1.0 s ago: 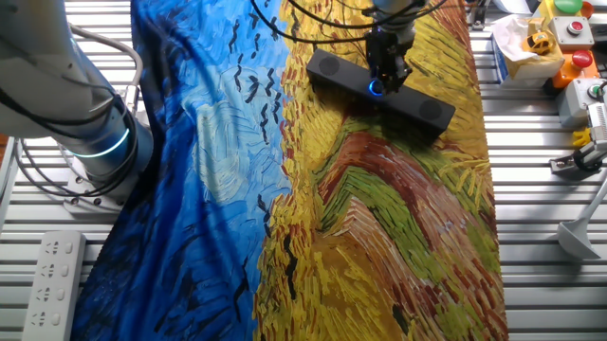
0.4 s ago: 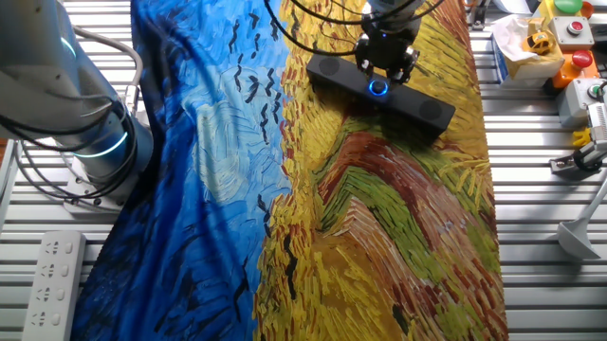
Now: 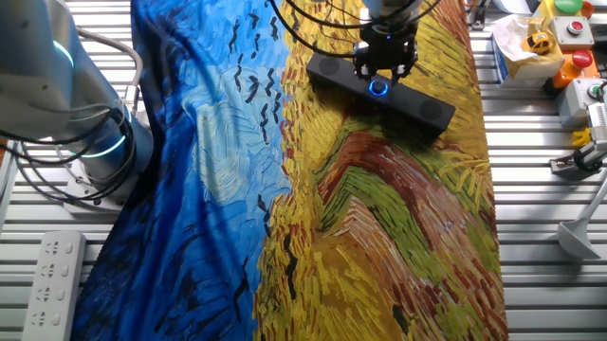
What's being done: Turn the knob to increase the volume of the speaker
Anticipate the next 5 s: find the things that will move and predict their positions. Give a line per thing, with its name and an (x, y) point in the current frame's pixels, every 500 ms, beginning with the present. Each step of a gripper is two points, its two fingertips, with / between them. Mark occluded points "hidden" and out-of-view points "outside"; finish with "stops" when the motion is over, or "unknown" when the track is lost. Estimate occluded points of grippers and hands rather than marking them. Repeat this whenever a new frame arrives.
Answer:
gripper: (371, 86)/(390, 84) (371, 89)/(389, 83) (374, 89)/(385, 85) (374, 88)/(385, 86) (374, 87)/(385, 87) (374, 86)/(385, 89) (375, 84)/(384, 90) (377, 83)/(382, 92) (378, 80)/(382, 96) (377, 68)/(385, 99) (378, 61)/(395, 90)

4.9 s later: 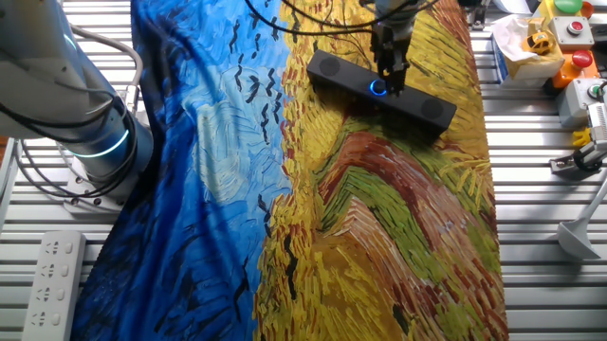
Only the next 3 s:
gripper: (378, 64)/(390, 94) (384, 60)/(402, 82) (389, 64)/(402, 77) (394, 69)/(399, 74) (393, 107)/(393, 107) (389, 122)/(389, 122) (389, 125)/(389, 125)

